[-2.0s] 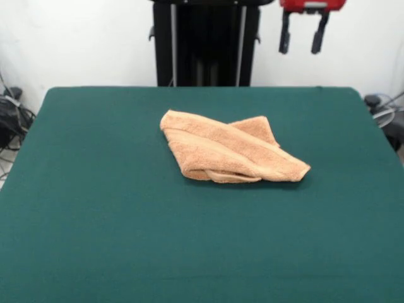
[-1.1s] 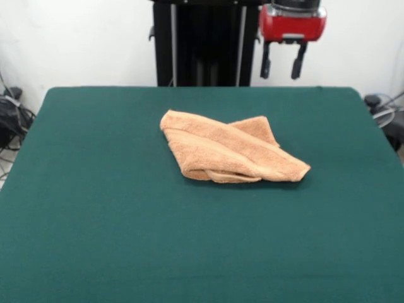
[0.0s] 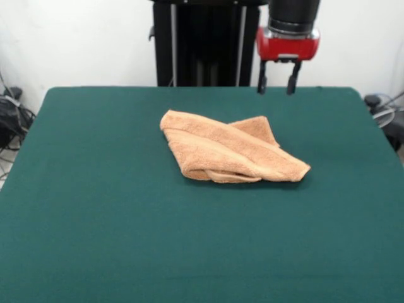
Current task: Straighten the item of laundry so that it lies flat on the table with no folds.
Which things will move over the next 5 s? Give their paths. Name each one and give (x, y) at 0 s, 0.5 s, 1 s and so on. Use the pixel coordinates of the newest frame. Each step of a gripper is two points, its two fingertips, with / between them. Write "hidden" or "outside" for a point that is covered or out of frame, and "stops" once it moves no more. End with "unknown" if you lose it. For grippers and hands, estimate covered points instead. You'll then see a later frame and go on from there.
red and black robot gripper: (261, 93)/(290, 94) (261, 96)/(290, 97) (261, 104)/(290, 105) (248, 117)/(276, 118) (243, 124)/(270, 125) (247, 125)/(274, 125) (251, 125)/(278, 125) (254, 127)/(280, 127) (260, 130)/(274, 130) (263, 131)/(272, 131) (263, 125)/(273, 125)

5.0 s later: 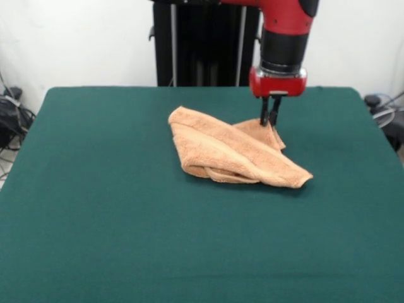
peach towel: (234, 149) (232, 147) (231, 141) (225, 135) (226, 130) (231, 122) (242, 98) (249, 75) (258, 71) (253, 73) (250, 76)
red and black robot gripper: (263, 125)/(273, 125) (254, 121)/(264, 121) (244, 105)/(254, 105) (229, 93)/(239, 94) (229, 82)/(239, 83) (235, 64)/(246, 65) (245, 32)/(254, 33) (254, 8)/(262, 9) (254, 2)/(263, 4) (246, 4)/(254, 6) (246, 9)/(254, 12)

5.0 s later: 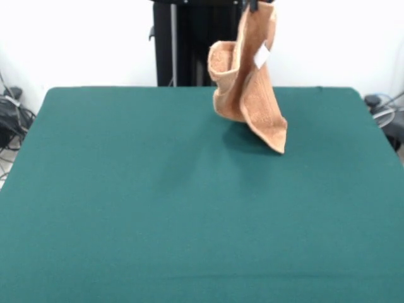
peach towel: (250, 76) (247, 77) (229, 87) (206, 92) (200, 101) (201, 112) (199, 116) (199, 118) (199, 124) (199, 131) (197, 135)
red and black robot gripper: (246, 9)/(254, 12) (244, 10)/(252, 12) (226, 23)/(234, 26) (213, 34)/(222, 37) (205, 51)/(214, 55) (197, 71)/(206, 74) (191, 80)/(199, 83) (180, 86)/(189, 89) (175, 106)/(186, 109) (176, 133)/(186, 134) (177, 157)/(188, 158)

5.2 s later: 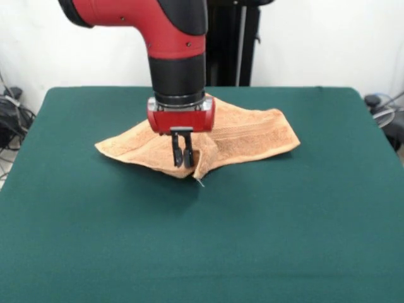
red and black robot gripper: (178, 167)/(189, 167) (171, 177)/(203, 177) (167, 182)/(200, 182) (163, 178)/(198, 178) (166, 164)/(204, 164) (197, 140)/(236, 140) (221, 129)/(259, 128) (220, 121)/(255, 120) (210, 113)/(234, 113) (205, 112)/(217, 112) (200, 111)/(209, 111)

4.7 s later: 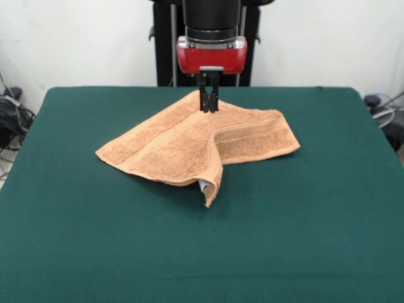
red and black robot gripper: (205, 112)/(213, 112) (199, 110)/(208, 110) (192, 113)/(200, 113) (184, 119)/(192, 119) (174, 122)/(182, 122) (168, 123)/(176, 123) (169, 130)/(177, 130) (170, 137)/(178, 136) stops

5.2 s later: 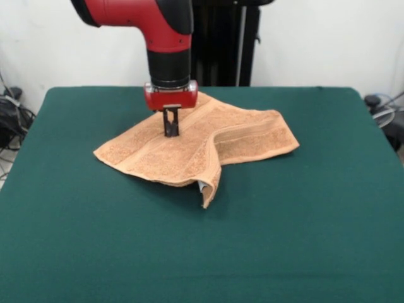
peach towel: (194, 141) (187, 141) (175, 141) (161, 140) (154, 141) (150, 142) (145, 144) (144, 144) stops
red and black robot gripper: (168, 137)/(175, 136) (159, 136)/(167, 135) (145, 134)/(153, 133) (130, 131)/(138, 131) (121, 130)/(129, 129) (115, 129)/(124, 128) (108, 126)/(116, 126) (106, 126)/(114, 125) (106, 126)/(114, 125) (104, 125)/(112, 124) (101, 123)/(109, 123)

